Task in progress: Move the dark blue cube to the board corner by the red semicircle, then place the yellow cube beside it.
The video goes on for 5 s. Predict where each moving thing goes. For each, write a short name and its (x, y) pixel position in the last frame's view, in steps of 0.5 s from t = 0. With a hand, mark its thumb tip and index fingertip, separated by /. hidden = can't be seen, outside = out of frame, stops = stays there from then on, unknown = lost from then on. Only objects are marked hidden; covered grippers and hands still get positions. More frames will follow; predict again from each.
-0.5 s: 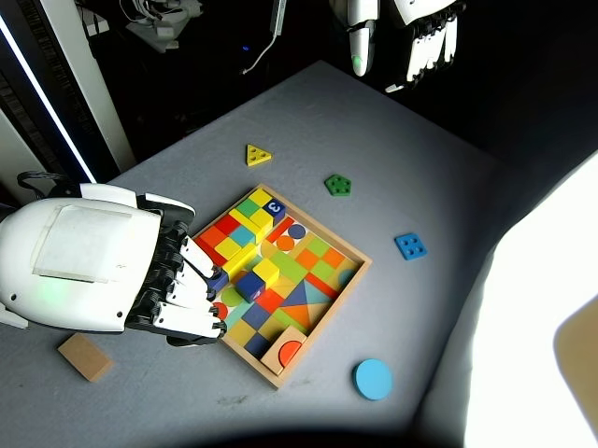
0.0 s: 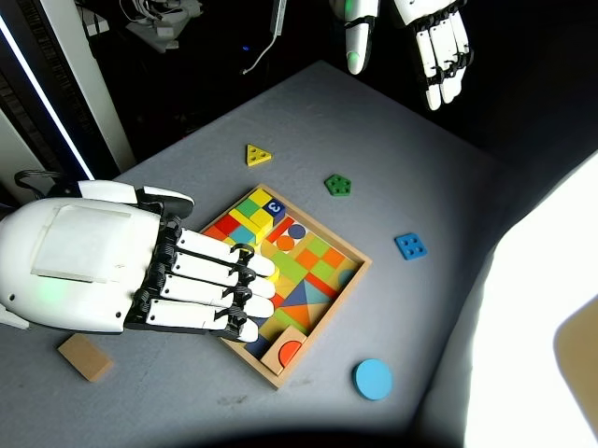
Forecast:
left white robot hand: (192, 204)/(273, 268) (204, 215)/(275, 274) (217, 226)/(277, 279) (228, 235)/(278, 283) (231, 237)/(275, 279) (230, 239)/(271, 278) (228, 242)/(267, 279) (224, 253)/(263, 296) (225, 271)/(260, 323) (229, 285)/(263, 341) (235, 271)/(272, 322)
right white robot hand: (354, 72)/(435, 107) (355, 72)/(435, 107) (357, 71)/(435, 107) (358, 71)/(435, 106) (358, 71)/(435, 106) (358, 71)/(434, 106) (355, 71)/(433, 107) (355, 66)/(436, 104) (360, 56)/(445, 95) (340, 44)/(430, 92) (321, 41)/(412, 94)

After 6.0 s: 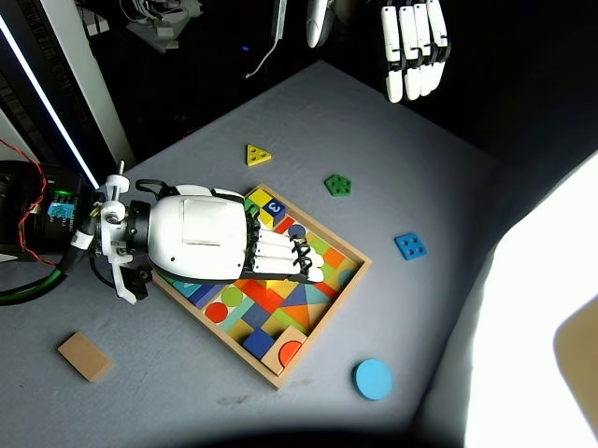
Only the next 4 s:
yellow cube: (266, 273) hidden hidden hidden hidden hidden hidden hidden (274, 328)
left white robot hand: (249, 211)/(295, 246) (247, 222)/(291, 256) (245, 233)/(288, 265) (246, 244)/(286, 281) (247, 255)/(286, 298) (249, 266)/(285, 315) (229, 260)/(263, 317) (209, 253)/(240, 319) (193, 248)/(222, 320)
right white robot hand: (312, 46)/(394, 101) (303, 51)/(381, 108) (293, 57)/(368, 115) (294, 57)/(369, 115) (297, 57)/(374, 112) (300, 56)/(378, 110) (302, 55)/(370, 106) (305, 55)/(361, 102) (306, 54)/(354, 99)

